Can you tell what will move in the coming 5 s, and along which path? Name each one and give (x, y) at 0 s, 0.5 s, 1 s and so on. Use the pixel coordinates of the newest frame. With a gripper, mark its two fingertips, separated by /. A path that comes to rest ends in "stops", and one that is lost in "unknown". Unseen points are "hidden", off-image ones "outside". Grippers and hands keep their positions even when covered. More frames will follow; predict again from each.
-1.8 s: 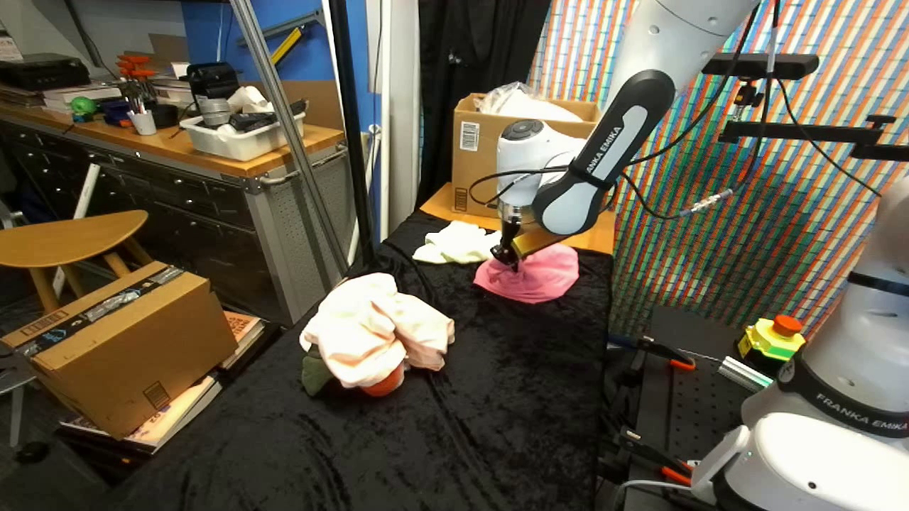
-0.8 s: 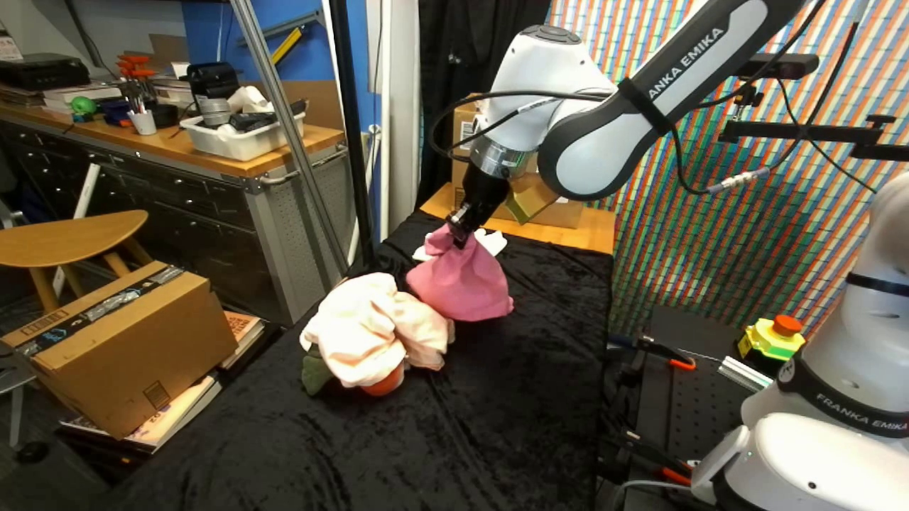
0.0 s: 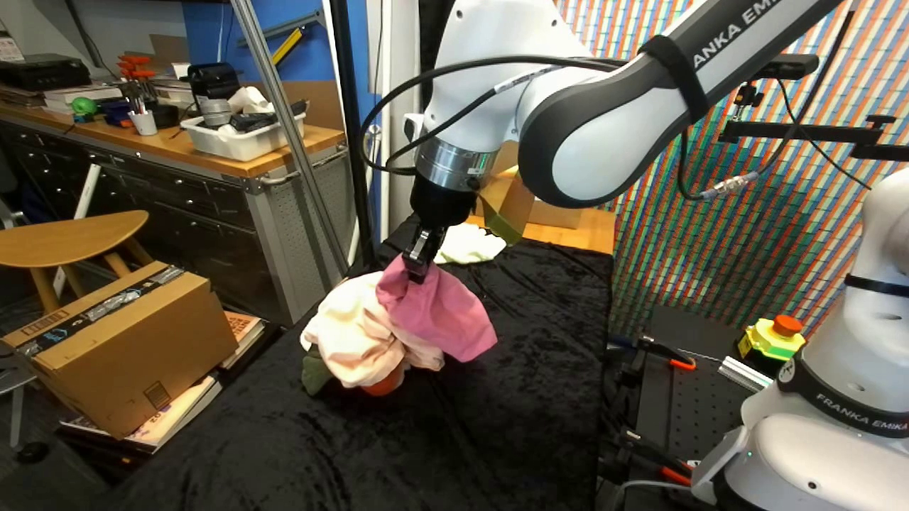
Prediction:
pink cloth: (438, 308) (425, 312) (425, 312) (425, 312) (438, 334) (440, 348) (439, 356) (438, 367) stops
gripper: (417, 275)/(415, 278) (404, 278)/(402, 281) (408, 257)/(390, 279) (418, 237)/(389, 265) (426, 200)/(393, 219) (439, 184)/(404, 199) (463, 190)/(429, 201) (477, 199)/(448, 206) (480, 212)/(453, 221) (475, 219)/(449, 228) (478, 223)/(452, 232)

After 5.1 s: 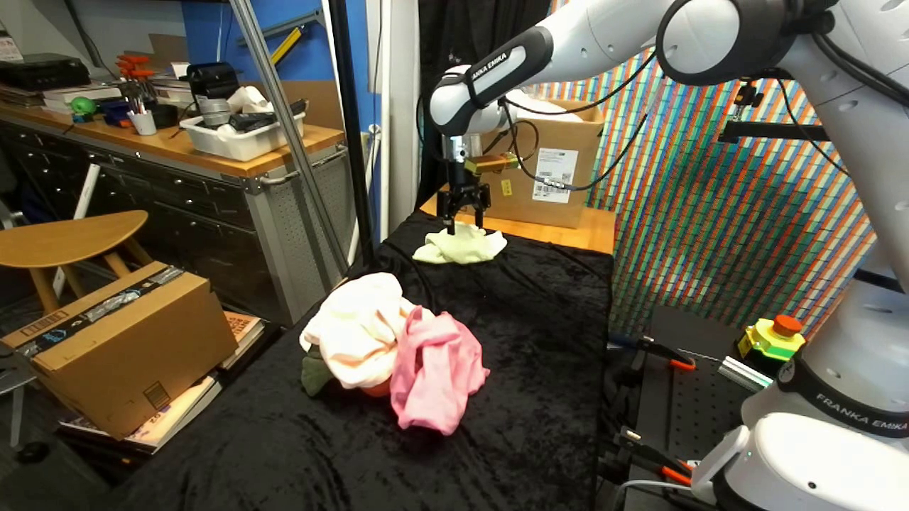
pale green cloth: (460, 244) (460, 244) (460, 244) (459, 245) (457, 245) (454, 245) (445, 240) (436, 236) (426, 237) (413, 254) (390, 277)
gripper: (480, 226)/(454, 234) (492, 237)/(467, 245) (493, 245)/(468, 253) (479, 243)/(454, 250) (473, 245)/(448, 253) (465, 250)/(452, 255) (458, 242)/(449, 245) (447, 223)/(443, 224) (443, 232)/(440, 234) (432, 247)/(430, 250) (412, 265)/(410, 270)

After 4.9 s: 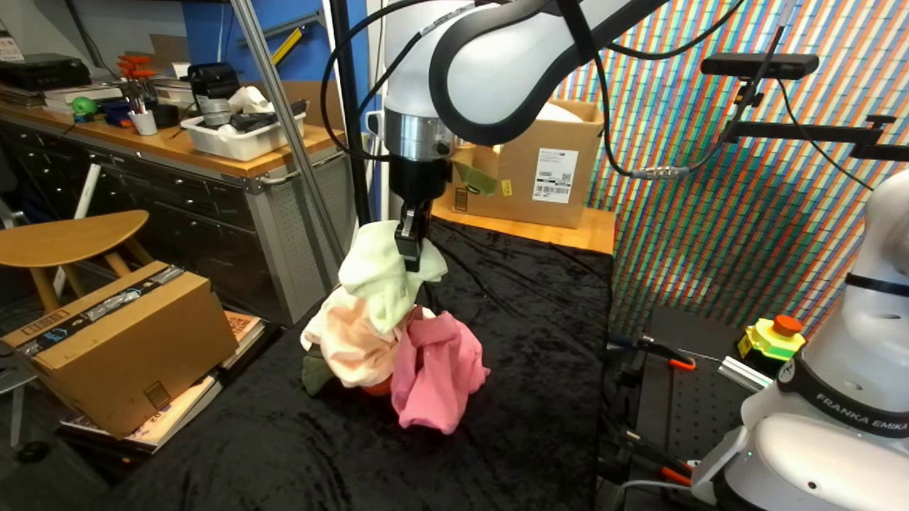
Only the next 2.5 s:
pale green cloth: (389, 271) (393, 315) stops
gripper: (414, 263)/(412, 268) (412, 263)/(406, 282) (437, 240)/(423, 275) (513, 193)/(503, 224) (585, 163)/(585, 192) (606, 168)/(608, 199)

